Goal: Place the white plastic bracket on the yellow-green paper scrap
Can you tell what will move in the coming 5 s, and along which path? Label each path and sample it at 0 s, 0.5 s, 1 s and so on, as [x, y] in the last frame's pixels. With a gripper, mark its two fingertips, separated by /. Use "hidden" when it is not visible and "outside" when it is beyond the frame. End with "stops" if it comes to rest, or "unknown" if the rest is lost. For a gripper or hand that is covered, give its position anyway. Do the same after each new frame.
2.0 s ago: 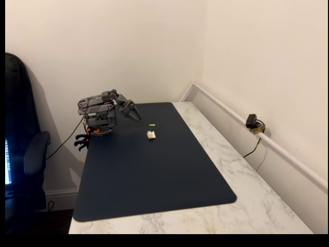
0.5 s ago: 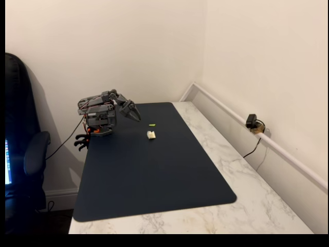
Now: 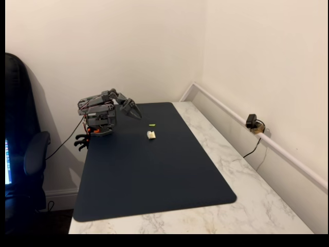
white plastic bracket: [151, 135] [151, 135] [151, 135] [151, 135] [151, 135] [151, 135] [151, 135] [151, 135] [151, 132] [150, 129] [153, 111]
gray robot gripper: [140, 119]/[142, 117] [140, 115]/[143, 113] [140, 111]/[143, 109] [142, 109]/[145, 108] [143, 119]/[154, 116] [143, 128]/[156, 125] [144, 134]/[158, 132] [145, 136]/[159, 133] [146, 135]/[158, 132] [145, 131]/[155, 129] [149, 114]/[156, 113]

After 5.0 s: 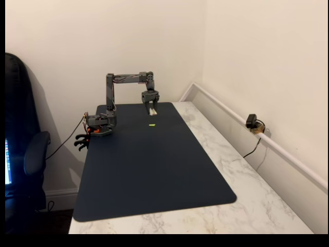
white plastic bracket: [153, 111] [153, 119] [153, 120] [154, 122] stops
gray robot gripper: [149, 114]/[156, 113] [149, 121]/[156, 120] [148, 117]/[153, 116] [147, 112]/[150, 111] [146, 107]/[148, 106] [145, 111]/[146, 110] [146, 116]/[147, 115] [145, 119]/[146, 117] [142, 119]/[143, 118] [140, 121]/[141, 119] [138, 122]/[139, 121]

